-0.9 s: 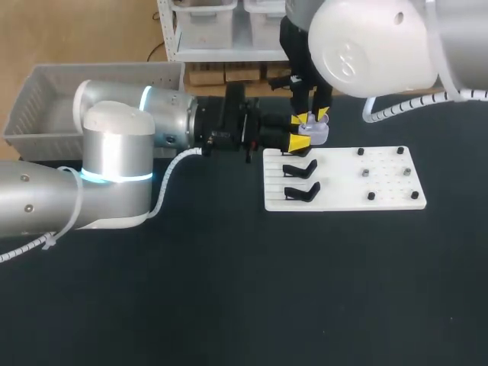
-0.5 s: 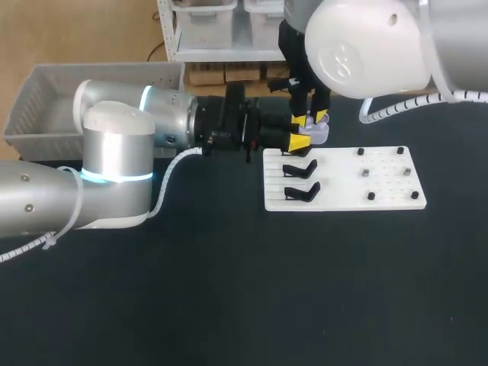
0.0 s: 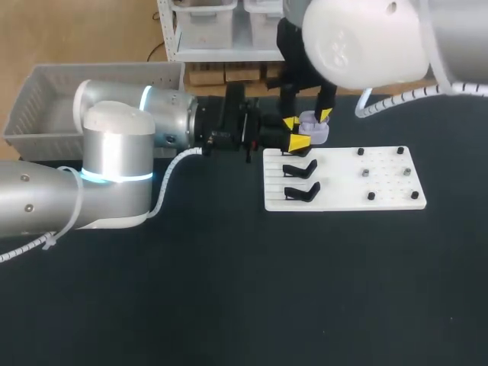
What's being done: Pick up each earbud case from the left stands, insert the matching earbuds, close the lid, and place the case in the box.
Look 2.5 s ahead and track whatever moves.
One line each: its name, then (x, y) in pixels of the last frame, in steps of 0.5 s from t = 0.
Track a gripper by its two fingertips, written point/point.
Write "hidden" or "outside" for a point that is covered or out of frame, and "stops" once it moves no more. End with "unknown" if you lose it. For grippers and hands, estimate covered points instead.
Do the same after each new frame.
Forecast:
lavender earbud case: (313, 129) (313, 129) (313, 129) (313, 130) (308, 126) (259, 97)
robot's left gripper: (310, 129)/(309, 139) (310, 129)/(309, 139) (310, 129)/(309, 139) (310, 129)/(309, 139) (310, 129)/(309, 139) (261, 99)/(262, 108)
robot's right gripper: (294, 126)/(317, 120) (305, 87)/(354, 90) (319, 102)/(366, 112) (318, 121)/(367, 128) (319, 99)/(369, 109) (337, 98)/(388, 113)

